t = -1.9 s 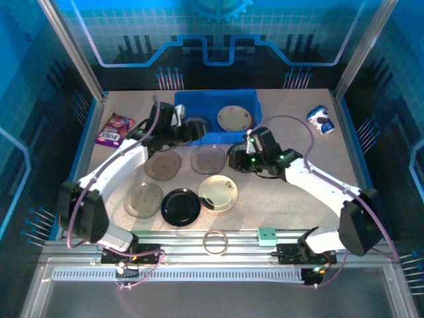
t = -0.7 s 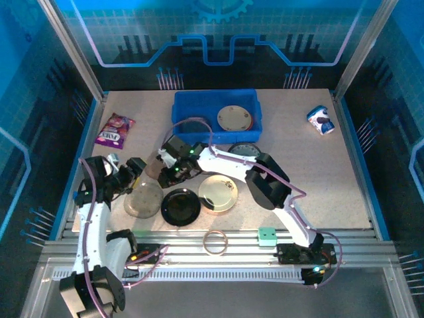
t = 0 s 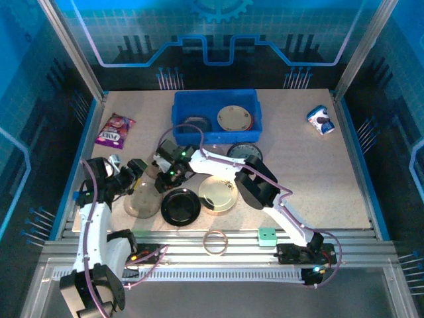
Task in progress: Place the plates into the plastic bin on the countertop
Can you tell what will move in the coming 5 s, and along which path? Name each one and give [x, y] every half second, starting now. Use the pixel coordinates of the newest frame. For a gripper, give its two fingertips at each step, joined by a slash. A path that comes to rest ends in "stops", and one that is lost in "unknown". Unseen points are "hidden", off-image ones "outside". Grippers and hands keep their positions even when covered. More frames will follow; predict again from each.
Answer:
clear round plate: [144, 200] [144, 200] [142, 198] [146, 193] [174, 178] [202, 164] [202, 162] [201, 160] [200, 152] [199, 135] [197, 118]
robot's left gripper: [140, 178]/[147, 166] [140, 178]/[147, 166] [140, 179]/[147, 166] [132, 154]/[140, 142] [153, 139]/[164, 130] [172, 149]/[184, 146] [179, 158]/[188, 156] [184, 157]/[184, 157] [173, 154]/[185, 151] [166, 156]/[185, 151] [166, 156]/[185, 152]
robot's right gripper: [160, 193]/[165, 190] [159, 195]/[163, 194] [160, 195]/[160, 195] [158, 179]/[158, 179] [191, 158]/[192, 158] [221, 161]/[221, 161] [220, 162]/[221, 162] [212, 159]/[220, 159] [212, 149]/[212, 149] [205, 110]/[205, 110] [208, 110]/[208, 110]

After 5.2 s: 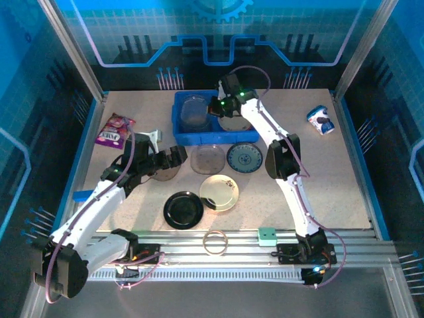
clear round plate: [197, 111] [197, 116] [197, 121] [197, 126] stops
robot's left gripper: [166, 157]/[185, 152] [166, 159]/[185, 154] [166, 159]/[185, 154] [166, 159]/[185, 154] [166, 159]/[185, 153] [166, 158]/[185, 153] [170, 169]/[187, 163] [170, 177]/[187, 171] [167, 191]/[183, 184] [167, 191]/[184, 184] [169, 187]/[185, 180]
robot's right gripper: [209, 113]/[209, 113] [209, 118]/[209, 118] [208, 121]/[212, 123] [207, 121]/[215, 123] [209, 107]/[220, 109] [231, 124]/[242, 125] [253, 171]/[261, 174] [239, 191]/[246, 192] [236, 194]/[240, 196] [235, 193]/[235, 193] [238, 189]/[238, 189]

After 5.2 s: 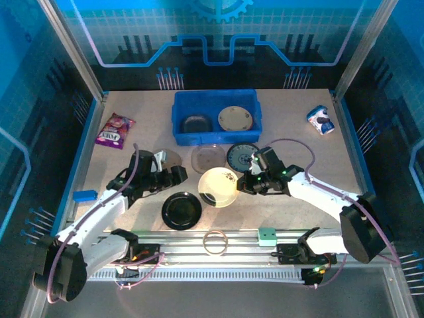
cream plate with dark patch: [219, 187] [217, 182] [215, 176] [213, 170] [226, 118] [232, 112] [235, 111] [235, 113] [235, 116] stops
robot's left gripper: [174, 180]/[187, 175] [187, 175]/[194, 173] [194, 171]/[195, 171] [197, 164]/[197, 164] [209, 111]/[209, 111] [216, 107]/[216, 106] [218, 112]/[218, 112] [220, 110]/[220, 110] [217, 109]/[225, 105] [215, 105]/[226, 100] [218, 108]/[230, 104]
robot's right gripper: [237, 188]/[237, 188] [232, 183]/[232, 183] [229, 178]/[229, 178] [231, 171]/[241, 175] [259, 159]/[269, 165] [262, 162]/[273, 168] [262, 167]/[272, 173] [263, 168]/[273, 174] [262, 169]/[272, 175] [264, 168]/[273, 174] [263, 165]/[269, 169]

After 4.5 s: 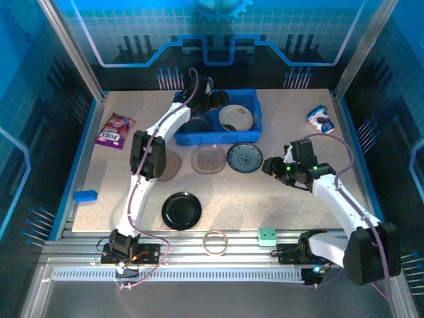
blue patterned plate: [244, 158] [244, 158] [244, 158] [244, 158] [244, 158] [243, 158] [243, 158] [246, 159] [245, 161] [239, 144] [233, 118]
robot's left gripper: [215, 105]/[226, 100] [218, 107]/[230, 103] [222, 150]/[234, 148] [221, 157]/[232, 156] [221, 157]/[232, 156] [221, 158]/[232, 157] [221, 159]/[232, 157] [220, 159]/[230, 158] [225, 160]/[227, 159] [223, 152]/[224, 152] [210, 110]/[210, 110]
robot's right gripper: [264, 168]/[274, 174] [263, 165]/[269, 169] [260, 166]/[265, 170] [257, 164]/[262, 167] [256, 165]/[260, 168] [257, 165]/[259, 167] [257, 165]/[257, 165] [263, 164]/[263, 164] [262, 167]/[262, 167] [256, 157]/[265, 164] [260, 157]/[270, 165]

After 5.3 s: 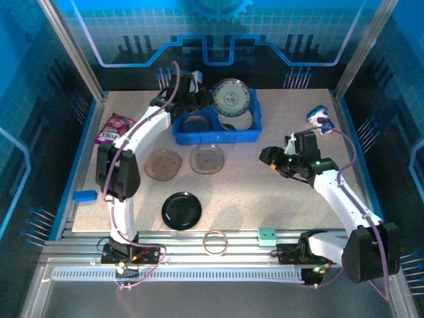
blue patterned plate: [231, 98] [235, 97] [235, 106] [234, 110] [234, 113] stops
robot's left gripper: [212, 99]/[212, 99] [218, 99]/[218, 99] [218, 110]/[218, 110] [218, 111]/[219, 111] [219, 114]/[219, 114] [217, 113]/[223, 110] [212, 109]/[224, 104] [195, 125]/[208, 121] [178, 168]/[191, 165] [173, 188]/[186, 184] [174, 192]/[186, 188]
robot's right gripper: [260, 157]/[271, 165] [261, 157]/[272, 165] [262, 157]/[272, 166] [261, 158]/[272, 167] [261, 158]/[271, 166] [261, 157]/[271, 165] [260, 157]/[270, 165] [241, 166]/[247, 169] [216, 188]/[220, 189] [200, 198]/[206, 198] [196, 205]/[202, 205]

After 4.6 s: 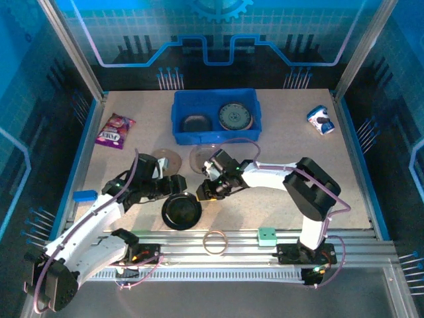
black plate: [182, 211] [181, 211] [185, 209] [194, 203] [201, 190] [204, 186] [208, 174] [216, 141] [227, 119] [236, 102] [236, 108]
robot's left gripper: [173, 190]/[186, 186] [174, 192]/[186, 187] [174, 192]/[186, 188] [177, 187]/[189, 182] [181, 185]/[189, 182] [185, 183]/[185, 183] [189, 170]/[189, 170] [195, 138]/[196, 138] [213, 103]/[213, 103] [219, 101]/[219, 101] [219, 107]/[219, 107]
robot's right gripper: [199, 200]/[205, 200] [196, 206]/[200, 206] [197, 207]/[198, 207] [214, 201]/[214, 201] [220, 190]/[220, 190] [221, 187]/[222, 188] [228, 173]/[236, 177] [257, 166]/[266, 173] stops

